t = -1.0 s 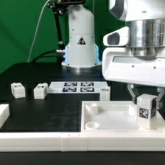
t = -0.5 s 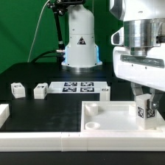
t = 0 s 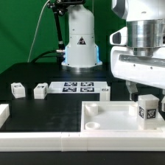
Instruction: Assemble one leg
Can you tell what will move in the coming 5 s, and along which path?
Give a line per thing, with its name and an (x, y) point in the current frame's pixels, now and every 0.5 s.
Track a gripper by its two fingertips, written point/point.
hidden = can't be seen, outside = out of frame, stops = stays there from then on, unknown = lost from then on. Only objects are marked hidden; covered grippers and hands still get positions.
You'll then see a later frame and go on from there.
gripper: (138, 101)/(161, 109) (135, 105)/outside (135, 106)/outside (143, 106)/(156, 105) (142, 105)/(156, 106) (142, 104)/(155, 107) (144, 104)/(151, 108) (139, 101)/(160, 110) (133, 104)/(164, 108) (131, 106)/(164, 106) (140, 106)/(154, 106)

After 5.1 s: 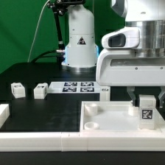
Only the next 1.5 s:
white table leg with tags: (147, 113) (136, 112) (132, 112) (132, 112)
white square tabletop: (120, 119) (111, 116) (109, 116) (109, 116)
gripper: (140, 106)/(155, 106) (130, 104)/(143, 107) (121, 102)/(138, 108) (117, 101)/(143, 110)

